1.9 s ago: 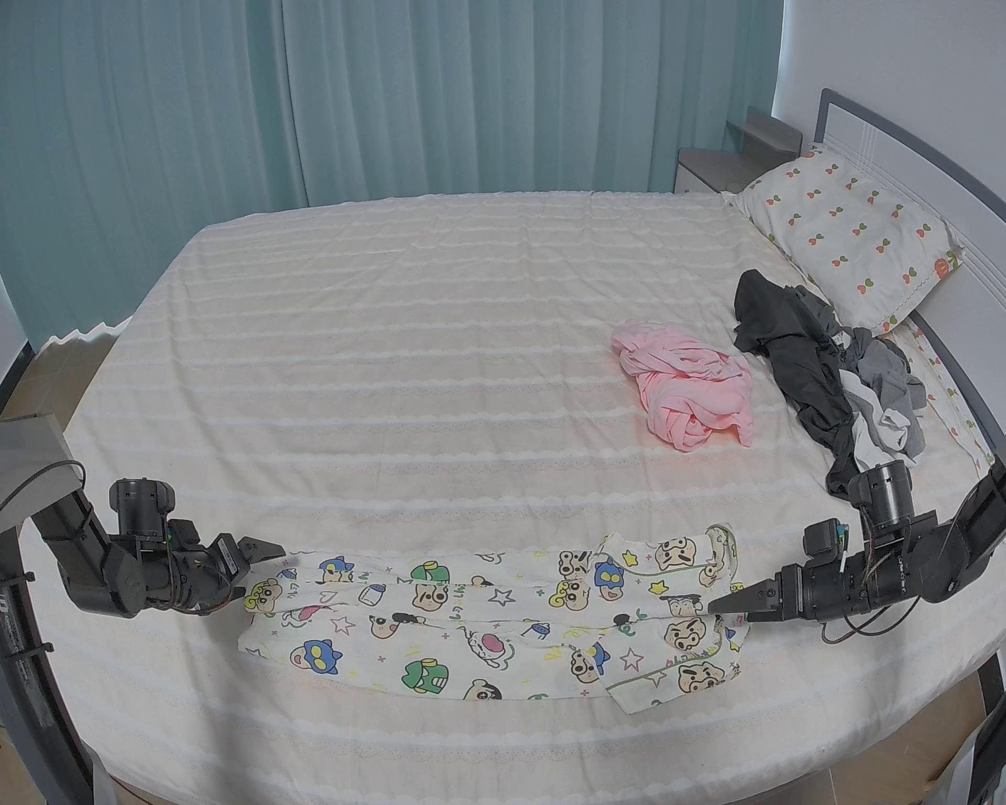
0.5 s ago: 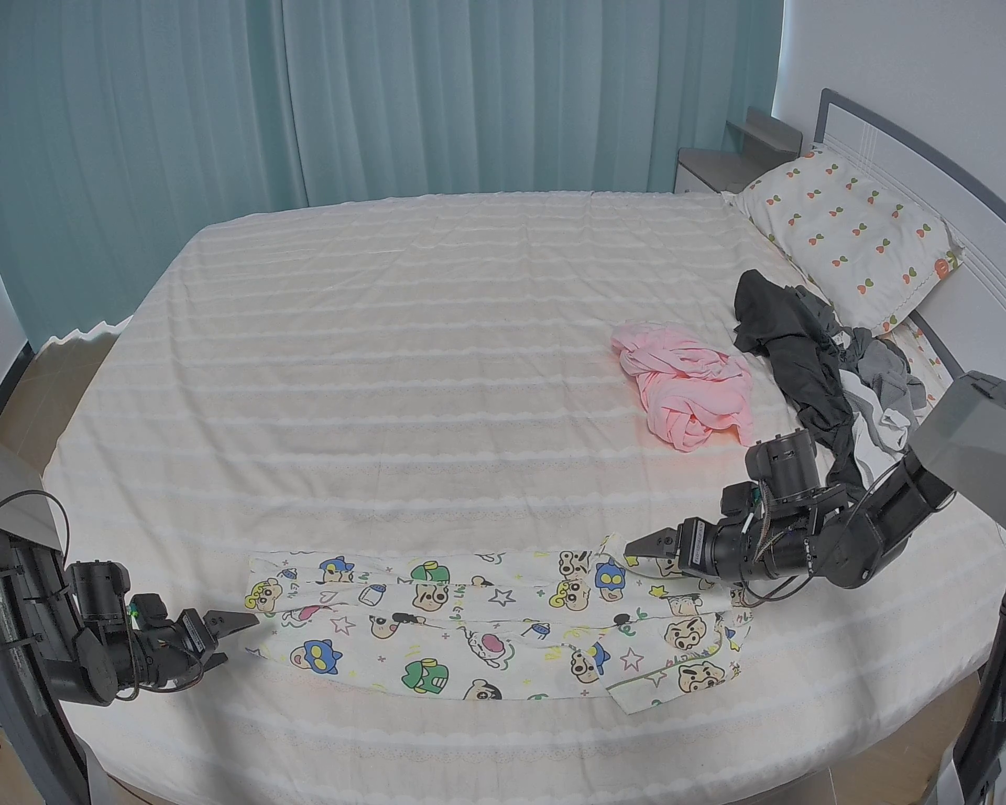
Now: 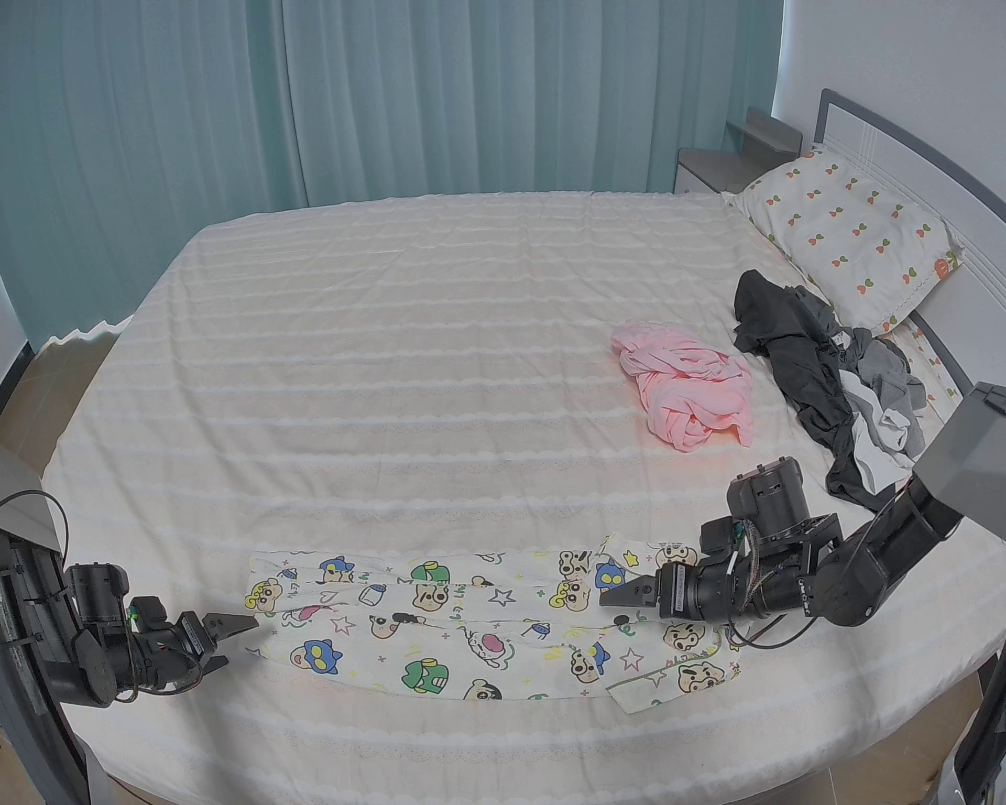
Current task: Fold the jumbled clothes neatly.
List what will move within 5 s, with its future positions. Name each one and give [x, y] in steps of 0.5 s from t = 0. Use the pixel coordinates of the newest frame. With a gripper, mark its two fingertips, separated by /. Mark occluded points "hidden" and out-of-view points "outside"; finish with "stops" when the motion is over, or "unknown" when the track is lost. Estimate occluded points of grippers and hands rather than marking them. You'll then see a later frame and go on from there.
white cartoon-print garment: [503, 623] [503, 623] [503, 623] [503, 623] [503, 623] [500, 623] [497, 624] [457, 623] [363, 619] [291, 614] [311, 614]
robot's left gripper: [226, 660]/[255, 623] [226, 661]/[254, 624] [218, 618]/[251, 586] [230, 612]/[283, 595] [243, 582]/[300, 584] [268, 600]/[322, 603] [292, 614]/[296, 614] [247, 602]/[251, 601] [153, 574]/[155, 572] [77, 544]/[78, 541] [159, 526]/[163, 523]
robot's right gripper: [603, 599]/[663, 611] [605, 610]/[663, 628] [630, 560]/[685, 589] [730, 596]/[774, 620] [806, 603]/[837, 622] [821, 597]/[847, 615] stops

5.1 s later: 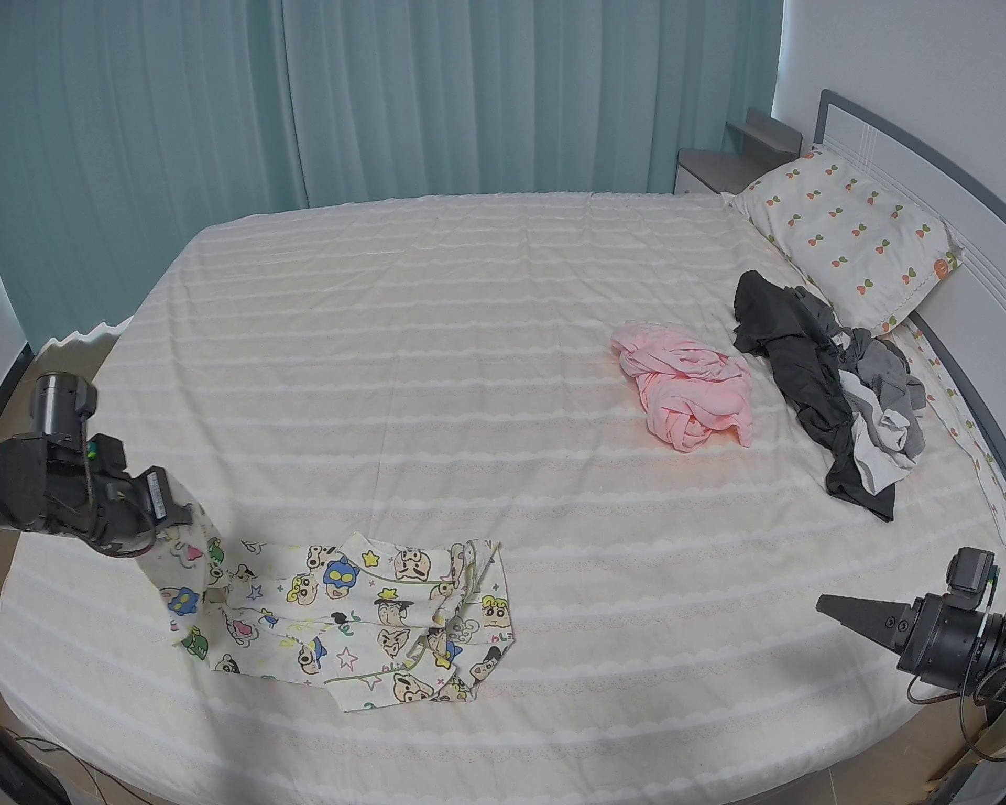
white cartoon-print garment: [319, 615] [361, 616] [389, 616] [398, 614] [410, 613] [410, 613] [410, 613] [433, 617] [454, 621] [463, 625] [470, 628]
robot's left gripper: [186, 522]/[190, 520] [383, 530]/[389, 528] [464, 563]/[470, 562] [398, 559]/[480, 541] [333, 543]/[413, 514] [248, 648]/[288, 595] [231, 670]/[253, 611] [234, 666]/[253, 604] [235, 674]/[255, 612] stops
robot's right gripper: [822, 602]/[845, 619] [821, 604]/[842, 622] [817, 609]/[839, 627] [814, 616]/[836, 633] [810, 625]/[833, 641] [772, 598]/[808, 619] [636, 593]/[700, 611] [587, 574]/[656, 596] [569, 617]/[640, 628] [570, 642]/[630, 646] [599, 661]/[603, 661]

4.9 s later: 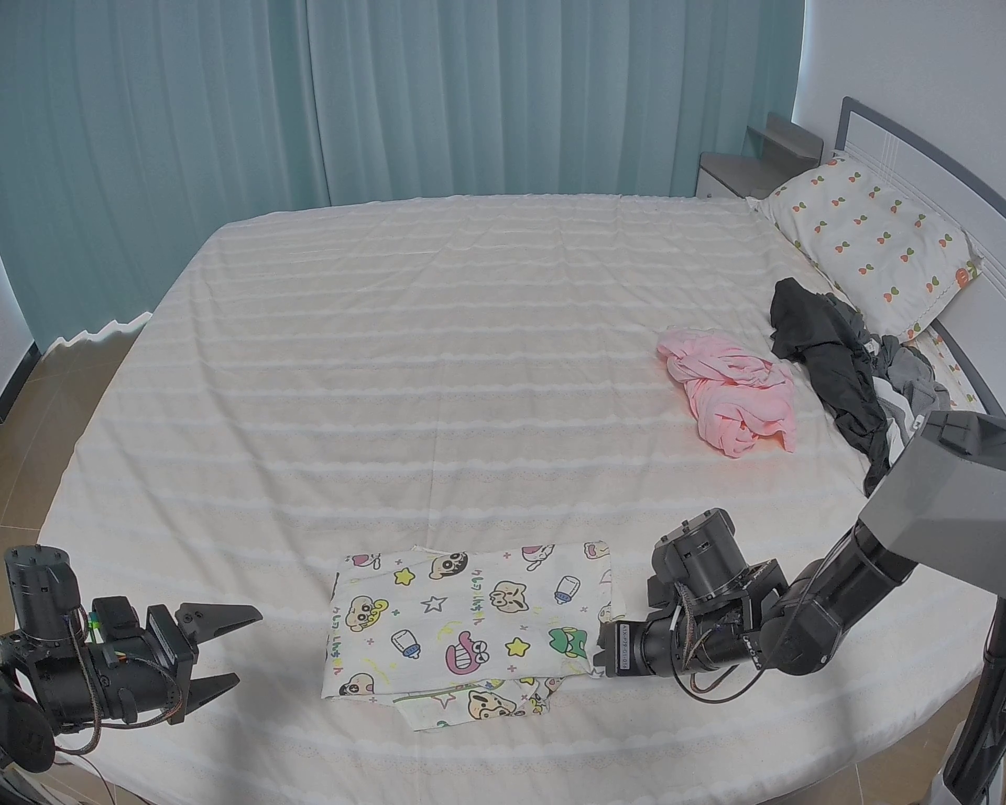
robot's left gripper: [236, 677]/[257, 615] [236, 677]/[257, 616] [236, 678]/[257, 616] [237, 679]/[257, 617] [241, 685]/[261, 625] [243, 687]/[263, 627] [243, 687]/[263, 626] [243, 680]/[265, 619] [250, 620]/[300, 595] [316, 608]/[370, 594] [371, 626]/[422, 606]
robot's right gripper: [596, 660]/[599, 660] [625, 668]/[628, 668] [629, 702]/[640, 700] [602, 628]/[668, 629] [564, 564]/[628, 575] [588, 568]/[599, 570] [603, 523]/[605, 524] [587, 530]/[639, 547] [598, 582]/[663, 591] [568, 617]/[634, 627] [536, 612]/[600, 628]

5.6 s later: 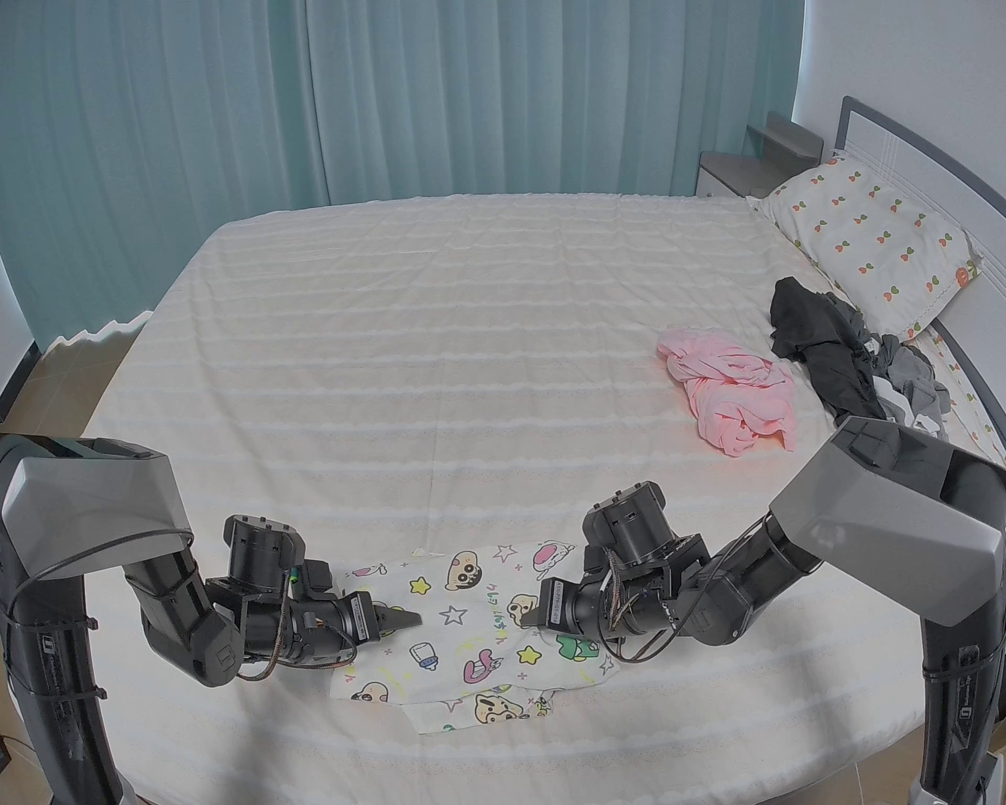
white cartoon-print garment: [479, 632] [481, 622] [482, 612] [485, 604] [497, 607] [505, 610] [492, 624] [480, 642] stops
robot's left gripper: [389, 631]/[419, 619] [394, 620]/[399, 618] [386, 580]/[390, 576] [400, 584]/[405, 580] [424, 592]/[429, 588] [432, 597]/[437, 594] [408, 613]/[414, 610] [389, 635]/[395, 633] [385, 644]/[391, 641] [341, 668]/[398, 640] [318, 712]/[380, 700]
robot's right gripper: [525, 620]/[538, 623] [528, 620]/[531, 621] [531, 604]/[534, 605] [537, 594]/[541, 595] [551, 591]/[555, 592] [560, 589]/[563, 590] [552, 609]/[555, 610] [547, 623]/[550, 624] [560, 637]/[563, 638] [548, 644]/[619, 652] [579, 670]/[651, 661]

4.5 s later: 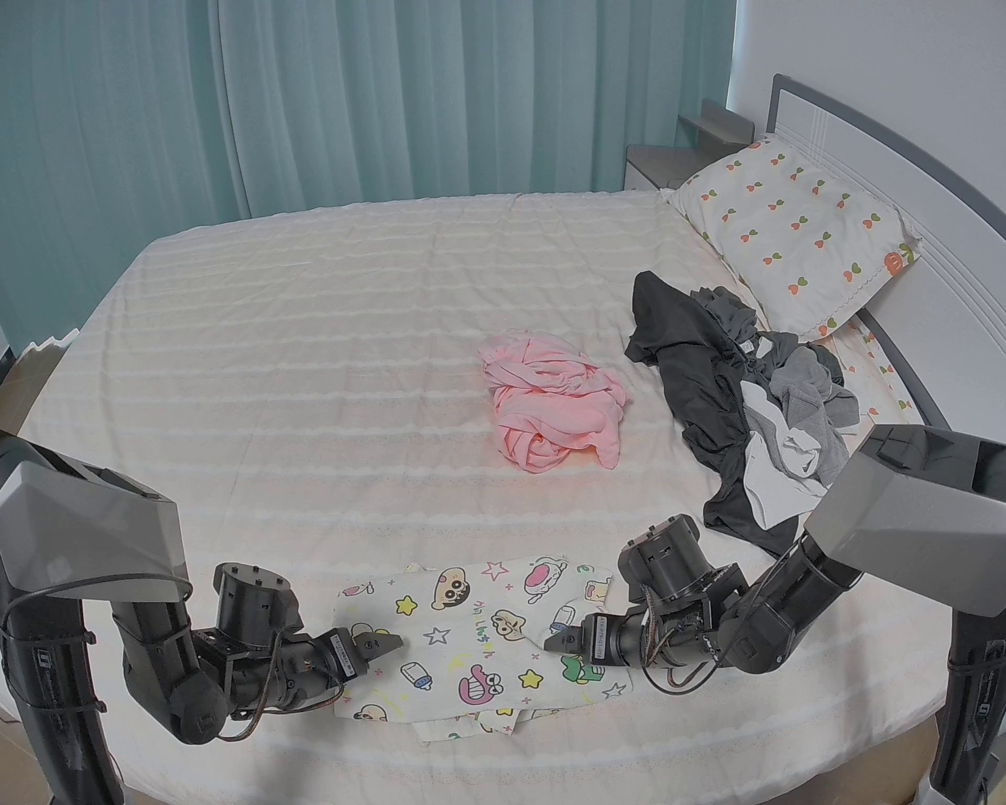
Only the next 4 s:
robot's left gripper: [341, 668]/[398, 640] [318, 712]/[380, 700] [295, 684]/[351, 662] [230, 595]/[279, 569] [134, 642]/[184, 636] [26, 670]/[72, 670] [22, 655]/[83, 671] [61, 668]/[136, 713] [62, 676]/[137, 721]
robot's right gripper: [548, 644]/[619, 652] [579, 670]/[651, 661] [594, 620]/[669, 618] [734, 507]/[811, 517] [914, 490]/[970, 503] [979, 604]/outside [954, 665]/[1005, 632] [927, 702]/[982, 649] [937, 687]/[994, 646]

